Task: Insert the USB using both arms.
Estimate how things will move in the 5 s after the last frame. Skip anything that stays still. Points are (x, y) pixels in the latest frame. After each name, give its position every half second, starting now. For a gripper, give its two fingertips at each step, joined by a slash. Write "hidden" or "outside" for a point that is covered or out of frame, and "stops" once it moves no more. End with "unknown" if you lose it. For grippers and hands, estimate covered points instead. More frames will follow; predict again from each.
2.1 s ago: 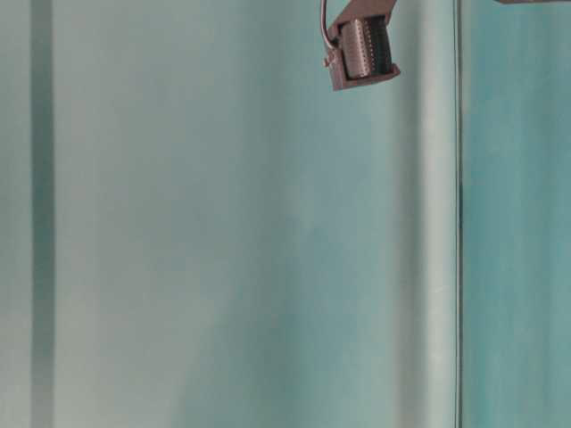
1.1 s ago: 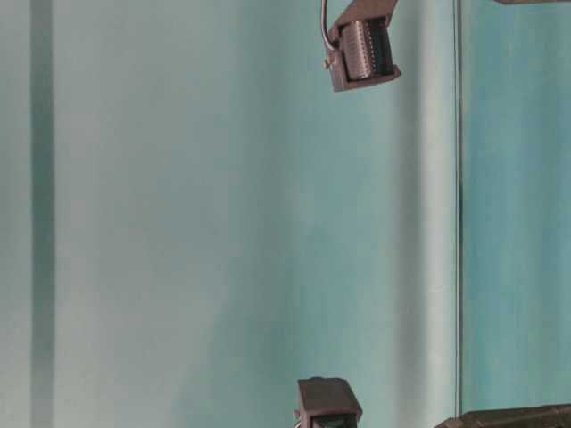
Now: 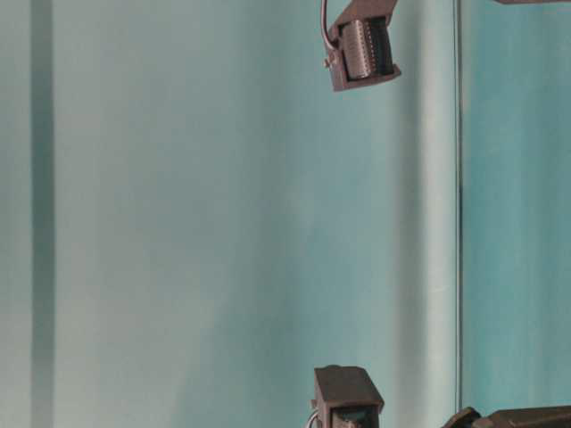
black USB plug: hidden hidden hidden (342, 4) (297, 17) (267, 39) (277, 66) (266, 94) (268, 116) (269, 134) (271, 143)
black USB socket: hidden hidden hidden (317, 402) (282, 390) (250, 340) (252, 261) (256, 219) (261, 204) (264, 198) (267, 196)
left gripper: outside outside outside (310, 408)/(333, 411) (270, 394)/(301, 393) (231, 341)/(270, 337) (233, 260)/(272, 257) (237, 218)/(276, 214) (241, 202)/(280, 199) (245, 194)/(283, 192) (248, 192)/(287, 190)
right gripper: outside outside outside outside outside (263, 39)/(282, 29) (268, 66)/(291, 60) (257, 95)/(280, 89) (258, 118)/(283, 112) (257, 136)/(283, 129) (260, 145)/(286, 138)

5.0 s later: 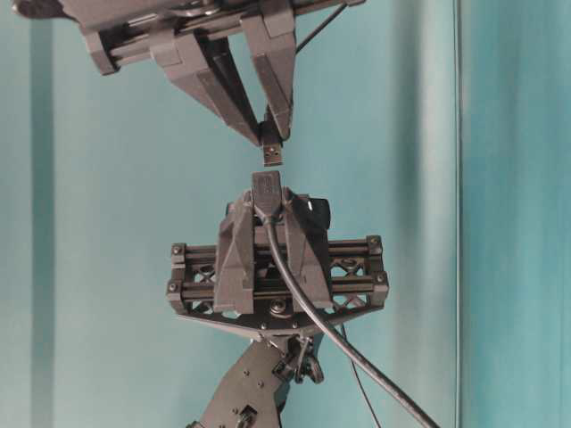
black USB plug: (271, 143) (274, 145) (276, 147) (279, 149) (282, 148) (286, 154) (289, 156) (293, 159) (289, 156) (280, 151) (283, 150)
black USB socket: (267, 196) (271, 194) (276, 192) (281, 189) (285, 185) (289, 182) (292, 185) (294, 188) (290, 186) (280, 182) (282, 181)
left gripper: (248, 192)/(286, 190) (252, 190)/(291, 188) (257, 188)/(295, 186) (262, 185)/(300, 183) (268, 181)/(305, 179) (270, 174)/(308, 173) (272, 176)/(311, 175) (275, 178)/(314, 177) (271, 176)/(310, 175) (261, 172)/(300, 171) (263, 170)/(302, 169)
right gripper: (260, 145)/(285, 138) (262, 147)/(288, 141) (264, 149)/(290, 143) (266, 151)/(293, 144) (269, 151)/(296, 145) (275, 160)/(301, 153) (278, 164)/(305, 157) (281, 168)/(309, 162) (278, 165)/(305, 160) (255, 164)/(302, 158) (236, 161)/(312, 153)

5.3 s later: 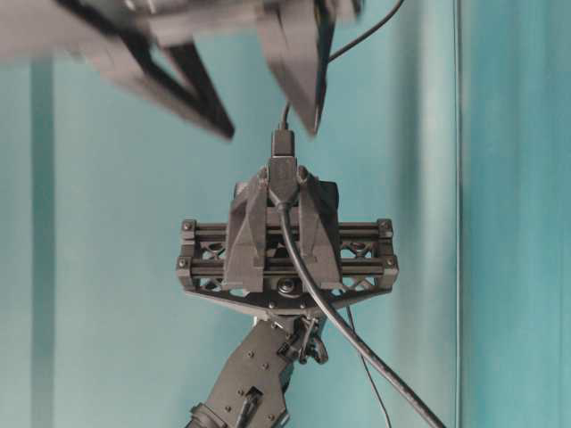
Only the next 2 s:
black USB plug: (283, 150) (378, 150) (496, 147) (560, 130) hidden
black USB socket: (283, 181) (385, 188) (511, 196) hidden hidden
left gripper: (263, 170)/(302, 169) (372, 178)/(399, 176) (508, 184)/(520, 182) (566, 176)/(567, 174) (554, 170)/(530, 170)

